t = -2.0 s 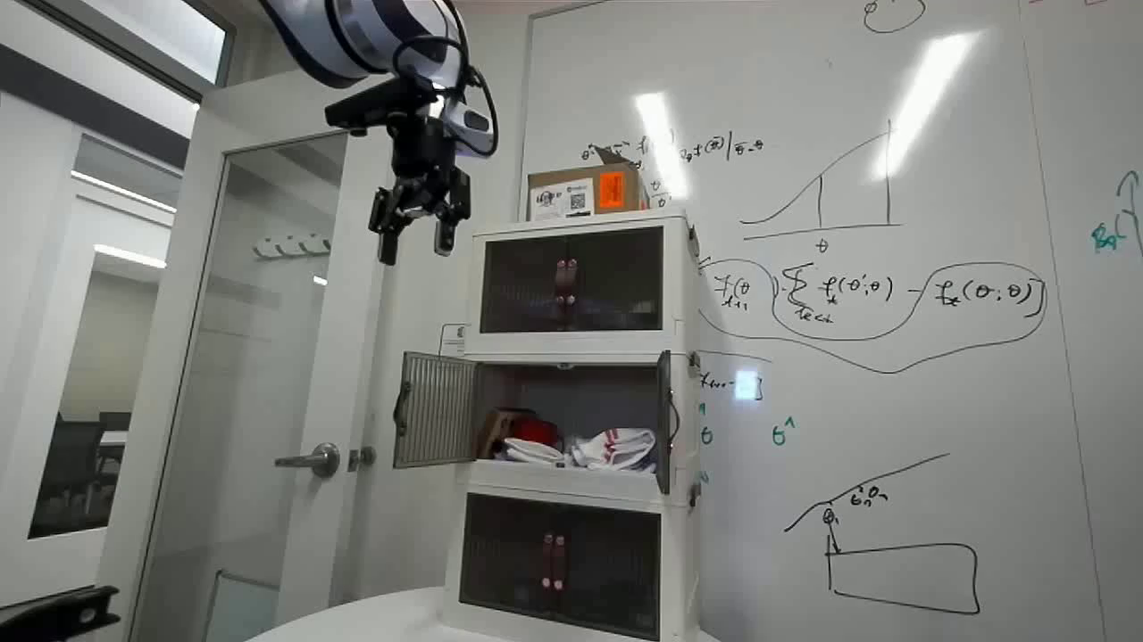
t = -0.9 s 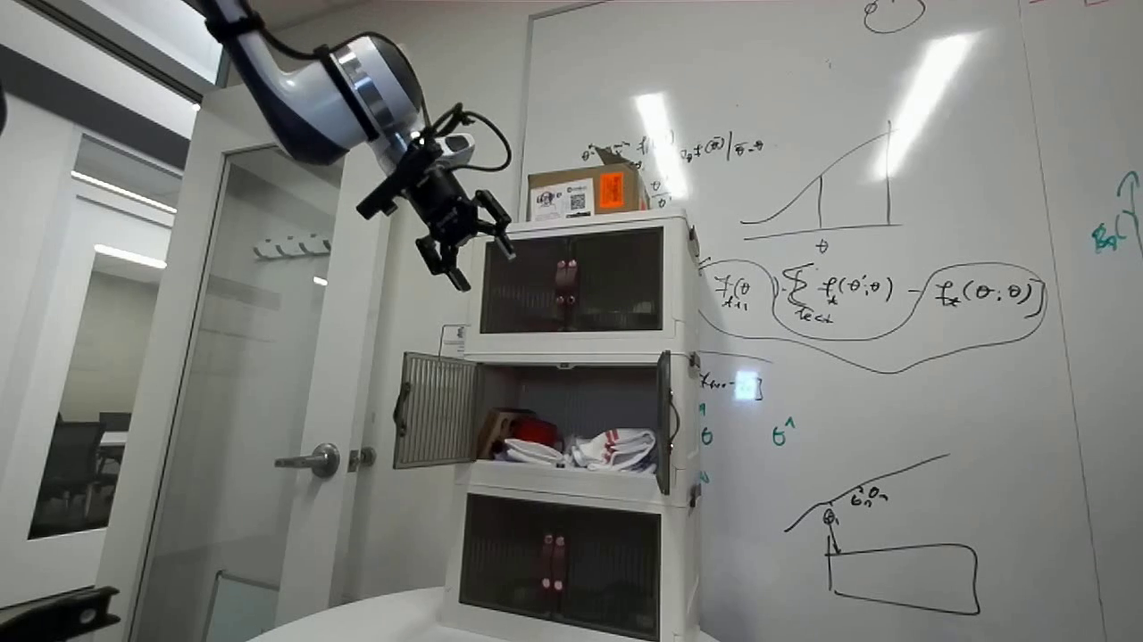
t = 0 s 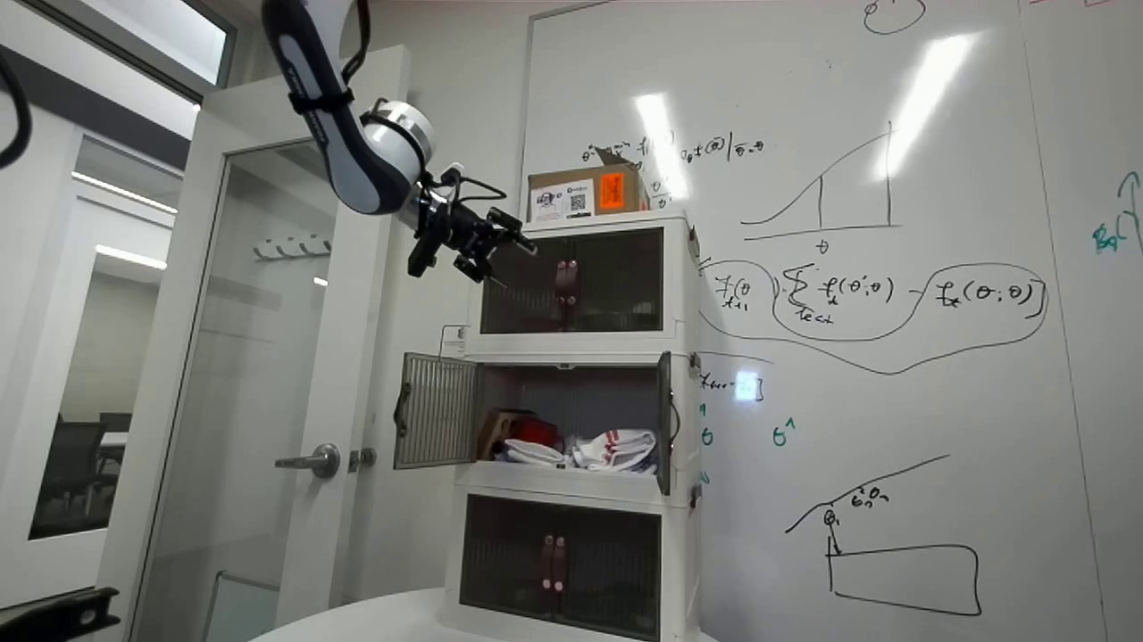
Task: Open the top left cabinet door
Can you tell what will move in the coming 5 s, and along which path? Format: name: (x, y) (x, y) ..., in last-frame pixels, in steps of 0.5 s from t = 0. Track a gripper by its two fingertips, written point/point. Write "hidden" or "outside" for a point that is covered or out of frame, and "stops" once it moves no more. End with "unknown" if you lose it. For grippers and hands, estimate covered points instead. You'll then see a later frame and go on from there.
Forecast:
gripper: (532, 256)/(508, 282) (547, 266)/(521, 288) (557, 256)/(532, 277) (574, 252)/(551, 274) (578, 257)/(554, 279) (575, 268)/(561, 281) (558, 278)/(558, 278) (551, 275)/(550, 275) (540, 271)/(539, 272) (533, 268)/(532, 269) (526, 265)/(526, 266)

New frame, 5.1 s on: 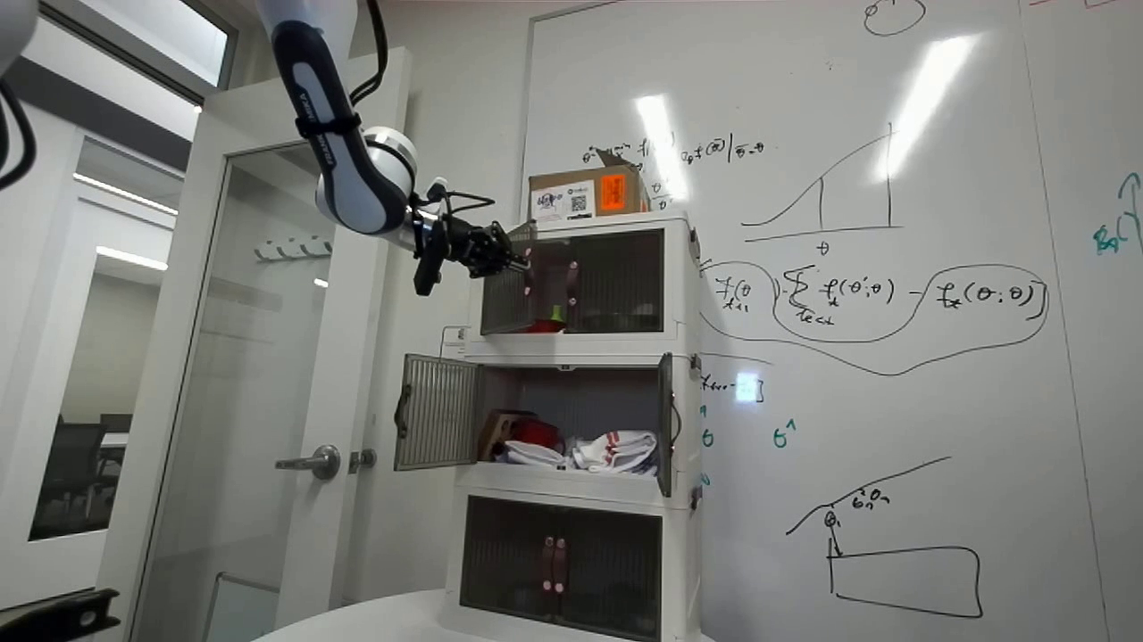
translucent grey cabinet door: (509, 280) (507, 278) (505, 278) (504, 278) (503, 278) (499, 278) (495, 278) (488, 276) (482, 277) (492, 278) (503, 280)
gripper: (526, 265)/(525, 266) (522, 264)/(522, 265) (521, 262)/(520, 263) (523, 249)/(518, 259) (526, 230)/(516, 258) (520, 224)/(509, 255) (513, 221)/(502, 252) (499, 217)/(486, 248) (489, 216)/(471, 246) (475, 217)/(451, 246) (464, 218)/(429, 239)

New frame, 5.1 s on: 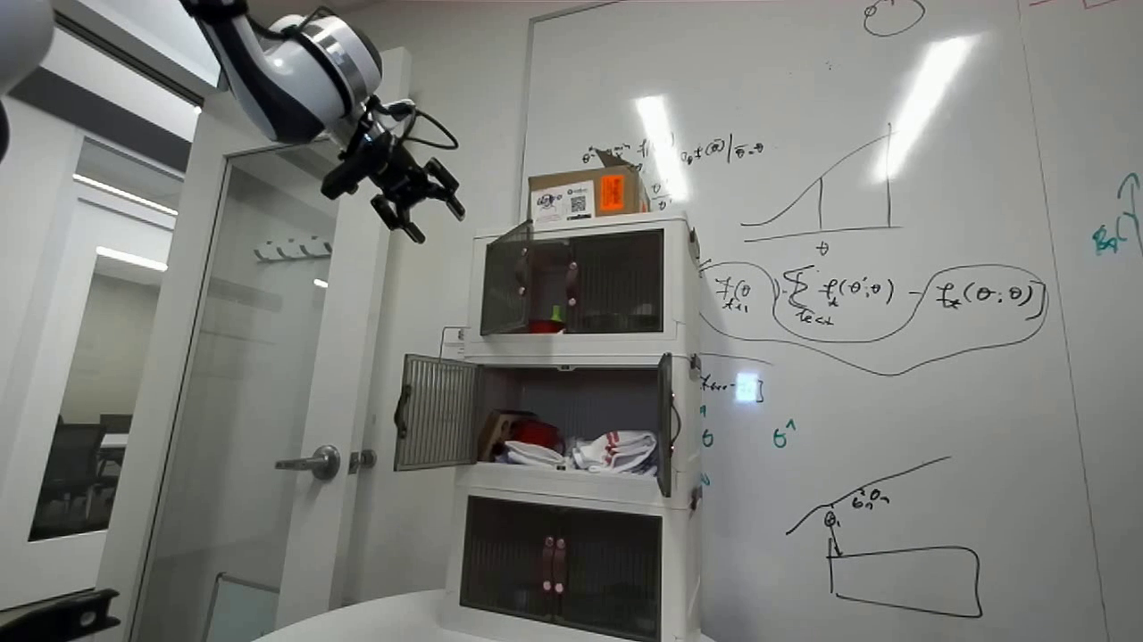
translucent grey cabinet door: (505, 280) (510, 282) (504, 280) (494, 278) (491, 278) (489, 278) (486, 278) (483, 278) (472, 277) (461, 276) (457, 277)
gripper: (461, 219)/(425, 239) (448, 221)/(405, 234) (462, 193)/(414, 205) (516, 190)/(468, 202) (514, 220)/(466, 224) (512, 225)/(464, 226) (510, 231)/(464, 232) (492, 241)/(446, 239) (474, 243)/(428, 240) (456, 242)/(411, 239) (442, 241)/(397, 239)

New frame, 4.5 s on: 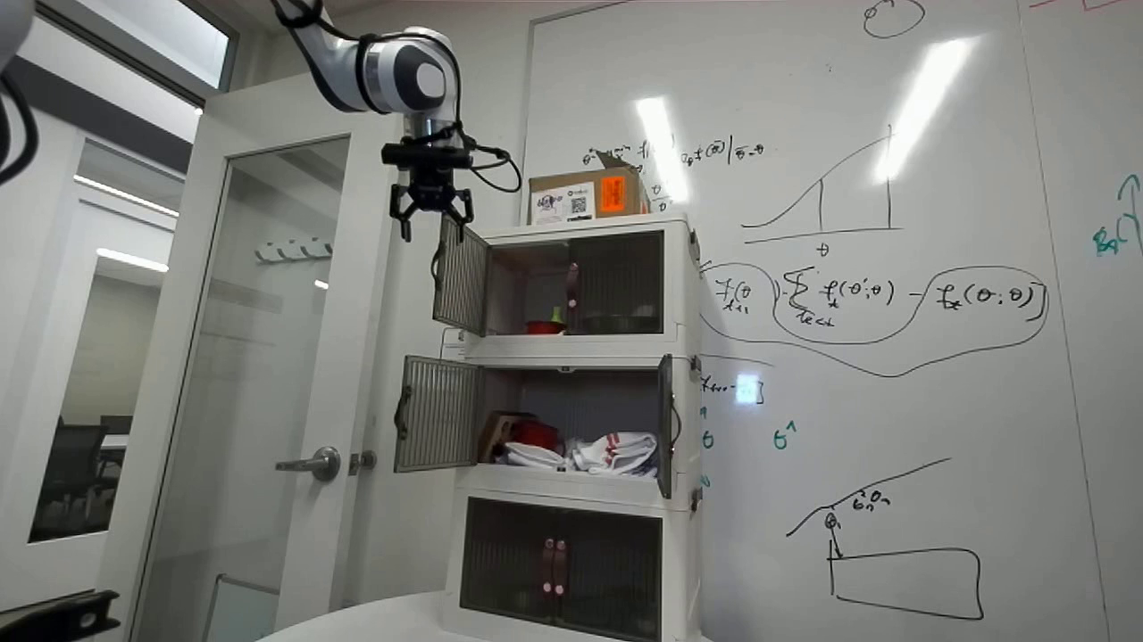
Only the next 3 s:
gripper: (458, 242)/(412, 239) (442, 242)/(396, 240) (455, 208)/(410, 205) (507, 158)/(463, 160) (585, 172)/(538, 182) (578, 239)/(530, 247) (566, 255)/(517, 261)

